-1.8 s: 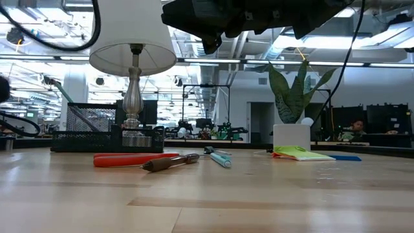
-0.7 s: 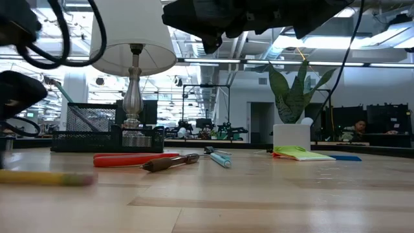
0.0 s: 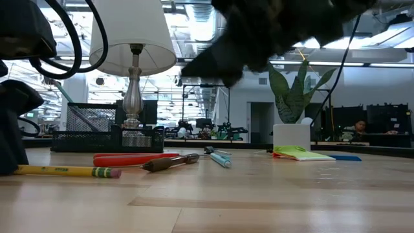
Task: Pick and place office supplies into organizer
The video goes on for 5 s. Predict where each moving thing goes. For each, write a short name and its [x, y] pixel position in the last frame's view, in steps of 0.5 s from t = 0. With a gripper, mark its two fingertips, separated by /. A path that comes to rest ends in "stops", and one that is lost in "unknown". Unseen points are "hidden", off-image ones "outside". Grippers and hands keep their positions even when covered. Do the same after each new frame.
yellow pencil: [53, 170] [60, 169] [62, 169] [63, 169] [63, 170] [60, 172] [56, 174] [56, 174] stops
robot's left gripper: [23, 175]/[14, 177] [46, 168]/[41, 168] [53, 167]/[49, 166] [52, 166]/[49, 166] [49, 167]/[45, 166] [33, 170]/[26, 168] [24, 167]/[17, 164] [25, 169]/[19, 166] [22, 170]/[15, 167] [22, 169]/[16, 166] [23, 159]/outside
robot's right gripper: [181, 69]/[179, 74] [141, 84]/[141, 89] [140, 104]/[142, 109] [139, 101]/[142, 106] [133, 90]/[137, 96] [120, 69]/[132, 89] [66, 133]/[95, 136] [93, 194]/[113, 180] [120, 208]/[131, 197] [128, 207]/[130, 204] [122, 200]/[123, 199]

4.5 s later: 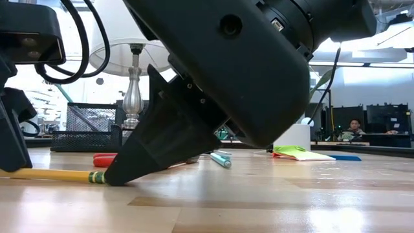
yellow pencil: [55, 175] [53, 174] [54, 174] [54, 174] [55, 173] [54, 174] [53, 174] [51, 174] [42, 162] [33, 156] [31, 177]
robot's left gripper: [22, 169]/[15, 166] [24, 159]/outside [7, 182]/outside outside [8, 191]/outside [6, 189]/outside [6, 189]/outside [5, 189]/outside [7, 176]/outside [9, 177]/outside [1, 182]/outside
robot's right gripper: [128, 207]/[130, 205] [120, 195]/[120, 194] [126, 174]/[126, 174] [115, 129]/[116, 129] [119, 146]/[119, 146] [115, 174]/[124, 167] [106, 178]/[117, 170] [97, 188]/[103, 183] [93, 173]/[94, 173] [59, 116]/[59, 116] [80, 142]/[82, 141]

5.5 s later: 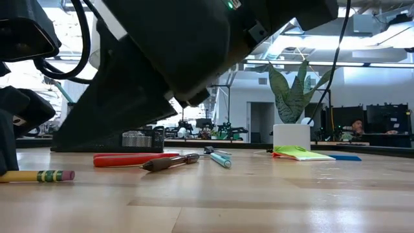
yellow pencil: [32, 177] [32, 177] [32, 177] [31, 177] [28, 177] [27, 177] [28, 177] [28, 177] [28, 177] [26, 177] [23, 177]
robot's left gripper: [3, 178]/outside [3, 178]/outside outside outside [11, 175]/outside [7, 178]/outside [7, 177]/outside [5, 178]/outside [5, 179]/outside [3, 179]/outside outside
robot's right gripper: [61, 143]/[79, 139] [22, 184]/[48, 175] [50, 209]/[70, 195] [62, 204]/[65, 202] [57, 120]/[58, 120] [76, 145]/[78, 143] [49, 149]/[61, 143] [35, 180]/[49, 170] [66, 214]/[75, 201] [65, 218]/[67, 216] [49, 209]/[49, 209]

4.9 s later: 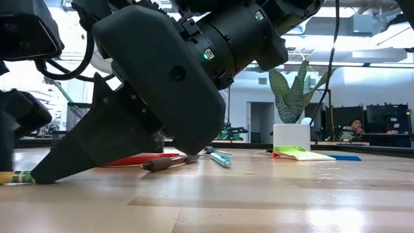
yellow pencil: [23, 177] [21, 178] [22, 175] [20, 166] [48, 138] [97, 97] [113, 74] [98, 74] [76, 90] [83, 110] [82, 109]
robot's left gripper: outside outside outside outside outside [101, 66]/[100, 66] [113, 74]/[112, 74] [83, 76]/[82, 76] [68, 87]/[66, 87] [93, 91]/[88, 92] [118, 67]/[114, 69]
robot's right gripper: [52, 211]/[52, 210] [48, 207]/[48, 207] [57, 213]/[57, 213] [61, 188]/[63, 185] [172, 47]/[174, 45] [184, 58]/[186, 57] [209, 113]/[210, 110] [210, 111]/[211, 108] [207, 110]/[209, 108] [206, 111]/[208, 108] [214, 107]/[216, 105]

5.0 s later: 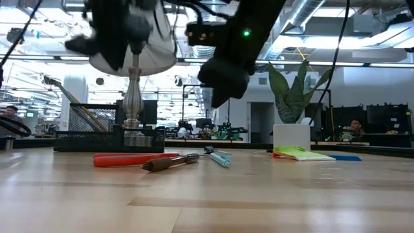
teal pen: [220, 160] [220, 160] [220, 160] [220, 160] [222, 160] [226, 159] [229, 160] [233, 160] stops
red-handled pliers: [140, 159] [140, 159] [140, 159] [140, 159] [140, 159] [137, 159] [130, 159] stops
dark ballpoint pen: [169, 162] [169, 162] [169, 162] [169, 162] [169, 162] [166, 163] [158, 163] stops
robot's left gripper: [118, 67]/[114, 69] [116, 63]/[113, 64] [147, 91]/[143, 92] [207, 112]/[204, 114] [218, 121]/[213, 124] [239, 164]/[225, 174] [230, 185]/[229, 186] [246, 179]/[246, 179] stops
robot's right gripper: [214, 107]/[216, 105] [266, 85]/[269, 83] [244, 105]/[248, 106] [220, 136]/[224, 138] [289, 131]/[289, 132] [306, 110]/[307, 111] [300, 103]/[300, 104] [288, 135]/[290, 135] [290, 159]/[290, 156] [285, 166]/[286, 163] [289, 184]/[289, 180]

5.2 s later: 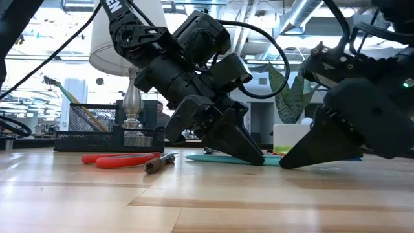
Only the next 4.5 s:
teal pen: [236, 160] [237, 160] [238, 160] [236, 160] [239, 157] [241, 147] [235, 134] [238, 157] [240, 157] [250, 158]
robot's left gripper: [248, 178]/[247, 179] [249, 177]/[248, 178] [263, 166]/[260, 168] [260, 169]/[259, 169] [262, 167]/[261, 169] [250, 110]/[248, 113] [222, 93]/[216, 95] [238, 127]/[235, 133] [243, 168]/[241, 174] [259, 182]/[259, 182]
robot's right gripper: [301, 188]/[301, 183] [294, 181]/[294, 180] [293, 178]/[293, 177] [282, 175]/[284, 172] [287, 175]/[287, 175] [276, 140]/[276, 140] [262, 97]/[262, 97] [264, 99]/[264, 99] [265, 104]/[266, 104] [269, 110]/[271, 109]

